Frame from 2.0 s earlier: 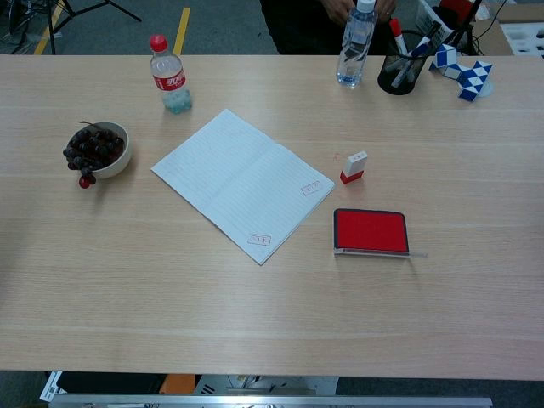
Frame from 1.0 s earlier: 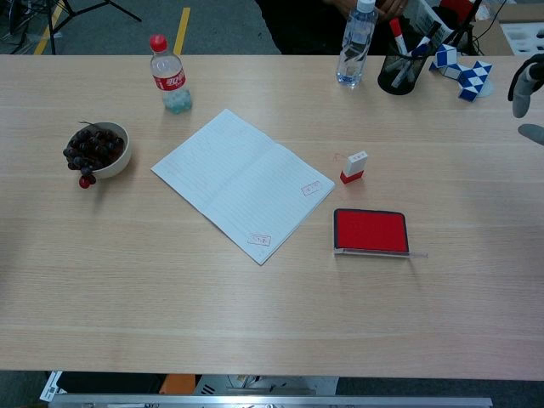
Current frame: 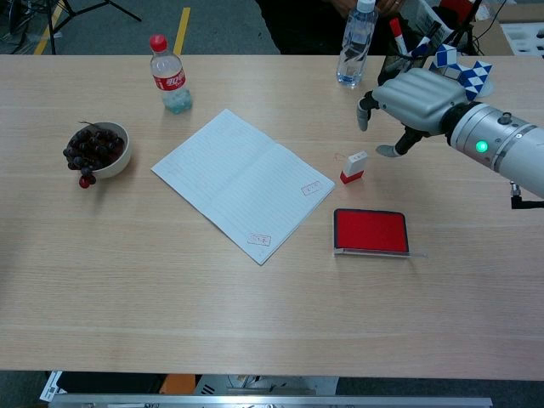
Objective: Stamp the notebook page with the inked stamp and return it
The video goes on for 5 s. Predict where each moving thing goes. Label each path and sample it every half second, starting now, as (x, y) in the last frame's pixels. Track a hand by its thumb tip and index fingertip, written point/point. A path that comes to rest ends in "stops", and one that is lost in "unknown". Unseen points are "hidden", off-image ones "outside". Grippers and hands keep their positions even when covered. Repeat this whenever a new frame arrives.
white and red stamp: (354, 167) (354, 167) (354, 167) (353, 167) (353, 167) (361, 176) (379, 207) (371, 218) (370, 220) (369, 214) (355, 180)
grey five-fingered robot hand: (378, 150)/(364, 128) (367, 165)/(353, 147) (361, 170)/(350, 155) (354, 168)/(348, 157) (352, 168)/(350, 158) (362, 177)/(358, 167) (381, 209)/(375, 200) (373, 219)/(366, 211) (370, 224)/(363, 216) (369, 219)/(362, 210) (355, 185)/(349, 175)

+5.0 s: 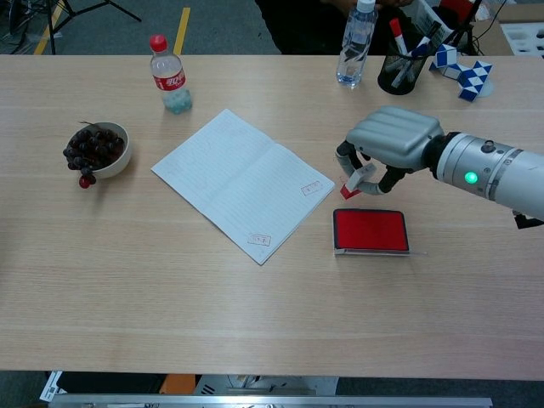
white and red stamp: (358, 180) (315, 182) (296, 196) (294, 199) (293, 200) (292, 200) (291, 199) (309, 184) (361, 163) (384, 166) (384, 170)
grey five-fingered robot hand: (358, 185)/(352, 176) (316, 186)/(309, 176) (296, 198)/(289, 189) (292, 202)/(285, 194) (291, 203)/(285, 195) (291, 205)/(283, 196) (289, 204)/(282, 194) (307, 189)/(300, 178) (360, 170)/(352, 158) (382, 172)/(375, 161) (383, 175)/(377, 165)

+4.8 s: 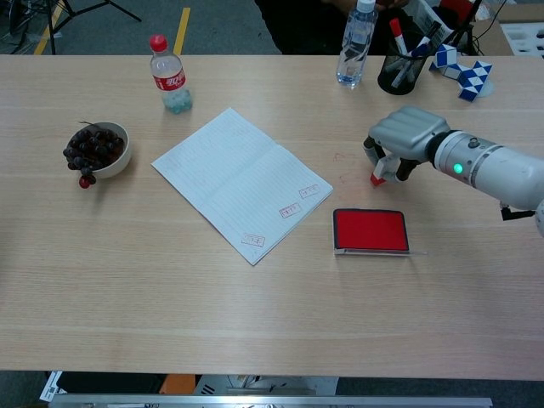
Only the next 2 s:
grey five-fingered robot hand: (382, 174)/(377, 164) (384, 178)/(377, 167) (390, 169)/(376, 153) (435, 139)/(423, 119) outside

